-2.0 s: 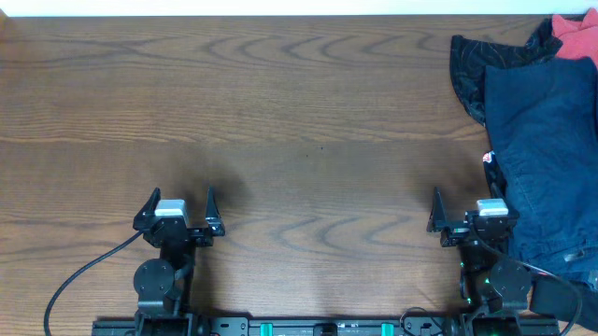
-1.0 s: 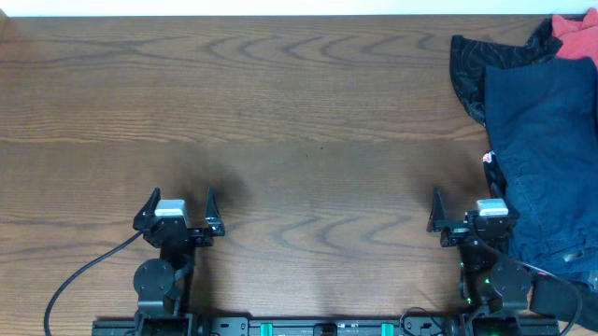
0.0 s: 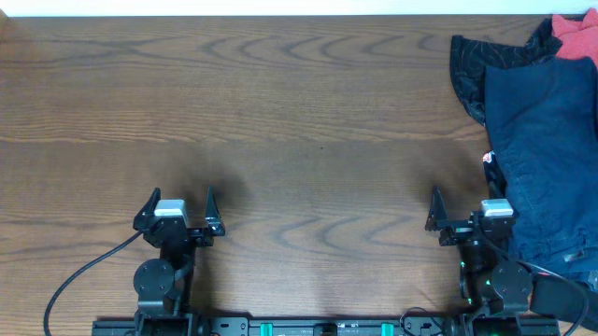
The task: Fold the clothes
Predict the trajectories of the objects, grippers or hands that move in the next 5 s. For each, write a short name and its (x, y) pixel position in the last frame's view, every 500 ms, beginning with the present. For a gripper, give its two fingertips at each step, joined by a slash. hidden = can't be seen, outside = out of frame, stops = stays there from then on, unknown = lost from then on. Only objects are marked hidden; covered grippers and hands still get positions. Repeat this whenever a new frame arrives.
navy blue shorts: (548, 166) (548, 166) (548, 166) (548, 166) (505, 169) (463, 173) (430, 176) (429, 176) (428, 177) (395, 179) (313, 151)
robot's left gripper: (161, 190)/(210, 189) (167, 201)/(213, 196) (170, 198)/(216, 190) (173, 202)/(218, 193) (173, 202)/(218, 193) (173, 202)/(218, 193) (177, 199)/(221, 187) (234, 186)/(267, 175) (321, 208)/(351, 208) (277, 210)/(278, 210) (183, 167)/(221, 148)
robot's right gripper: (436, 186)/(488, 183) (449, 178)/(502, 182) (460, 154)/(509, 161) (503, 172)/(519, 176) (508, 144)/(508, 144) (348, 199)/(348, 199) (393, 202)/(406, 198) (434, 188)/(461, 193) (459, 185)/(487, 196) stops

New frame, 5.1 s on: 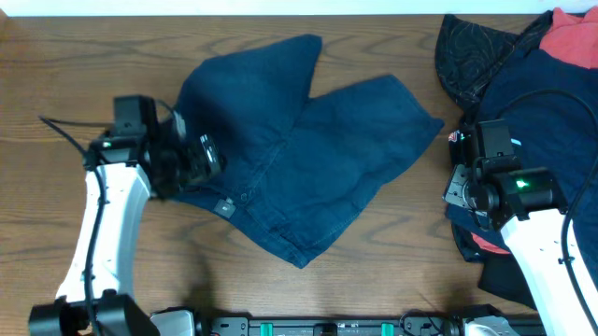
navy blue shorts: (297, 146) (296, 146) (259, 149) (243, 147) (234, 144) (232, 144) (232, 144) (232, 144) (232, 144) (232, 145) (243, 146)
robot's left gripper: (188, 186)/(226, 167) (206, 211)/(231, 192) (169, 158)/(169, 157) (169, 226)/(202, 194) (184, 259)/(214, 226) (191, 256)/(213, 221) (189, 267)/(208, 229) (189, 265)/(206, 229) (188, 265)/(206, 229) (186, 265)/(205, 229) (199, 250)/(200, 249)
robot's right gripper: (459, 186)/(492, 197) (459, 186)/(492, 197) (454, 186)/(492, 199) (398, 191)/(432, 200) (367, 188)/(393, 202) (366, 196)/(387, 216) (364, 173)/(381, 195) (356, 182)/(373, 206) (364, 199)/(382, 225) (359, 204)/(365, 213) (376, 210)/(376, 210)

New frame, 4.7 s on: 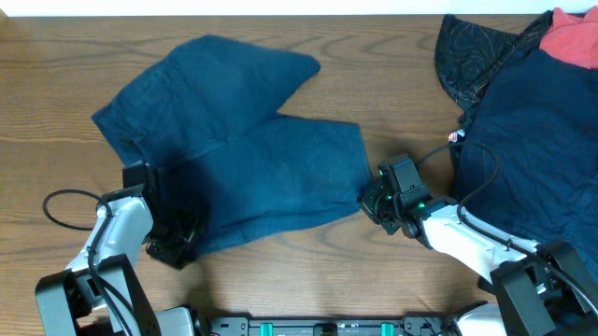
navy blue shorts: (232, 146) (250, 146) (268, 146) (286, 147) (266, 151) (263, 150) (264, 147) (270, 170) (259, 191) (268, 193) (282, 192)
robot's left gripper: (188, 260)/(203, 234) (205, 254)/(205, 253) (235, 268)/(236, 267) (194, 191)/(195, 190) (160, 164)/(176, 145) (152, 210)/(175, 177) (183, 186)/(184, 185) (188, 184)/(189, 183) (181, 173)/(182, 172) (181, 166)/(182, 165) (212, 163)/(213, 163)
robot's right gripper: (365, 204)/(365, 204) (394, 210)/(394, 210) (445, 176)/(445, 176) (380, 60)/(380, 60) (318, 90)/(347, 86) (338, 120)/(379, 117) (346, 130)/(358, 128) (309, 135)/(309, 135) (234, 216)/(234, 216) (305, 163)/(315, 160) (351, 193)/(355, 193)

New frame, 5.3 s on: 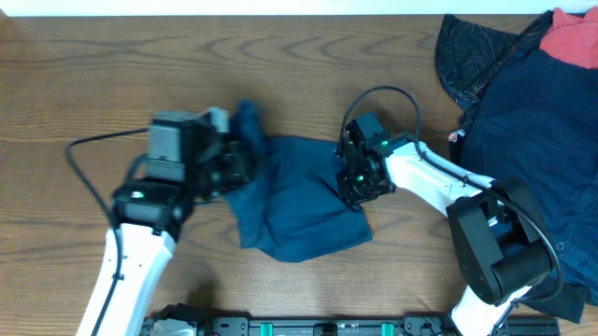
navy blue shorts: (290, 191) (309, 197) (322, 196) (326, 198) (325, 200) (320, 196) (320, 189) (320, 189) (288, 169) (201, 149) (107, 158)
robot's left gripper: (265, 160)/(266, 160) (327, 186)/(328, 186) (331, 172)/(344, 169) (289, 144)/(313, 139) (270, 174)/(291, 169) (251, 228)/(272, 220) (253, 183)/(294, 172) (257, 166)/(294, 161) (290, 179)/(291, 179) (133, 153)/(134, 152) (75, 193)/(82, 157)
robot's right gripper: (343, 199)/(347, 198) (345, 203)/(347, 203) (378, 216)/(384, 216) (384, 175)/(394, 175) (345, 234)/(353, 232) (350, 209)/(362, 209) (365, 148)/(384, 147) (374, 147)/(408, 145) (376, 151)/(411, 149) (382, 154)/(417, 152) (382, 155)/(418, 153)

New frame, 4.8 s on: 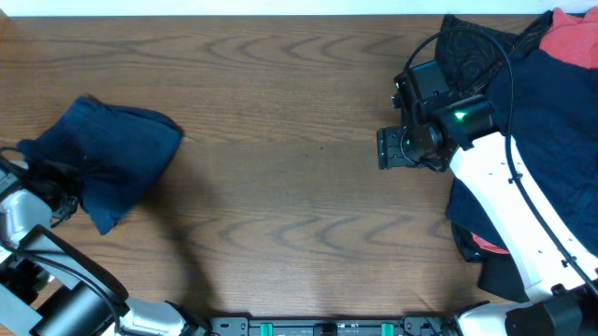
robot's left gripper: (77, 180)/(78, 175) (57, 184)/(67, 143) (155, 154)/(192, 132) (190, 210)/(235, 201) (176, 202)/(226, 197) (157, 217)/(211, 214) stops
robot's right gripper: (382, 154)/(417, 153) (384, 154)/(421, 154) (415, 117)/(460, 133) (441, 129)/(487, 147) (451, 136)/(497, 152) (467, 193)/(518, 210) (459, 232)/(510, 250) (461, 232)/(511, 251) (455, 201)/(509, 207) (425, 190)/(476, 183) (424, 190)/(476, 183)

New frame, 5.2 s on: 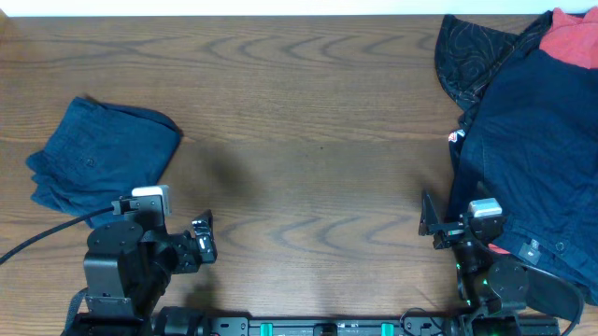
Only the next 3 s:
robot's left gripper: (156, 217)/(210, 214) (156, 217)/(210, 214) (151, 223)/(205, 219) (163, 219)/(212, 215) (167, 190)/(215, 188) stops

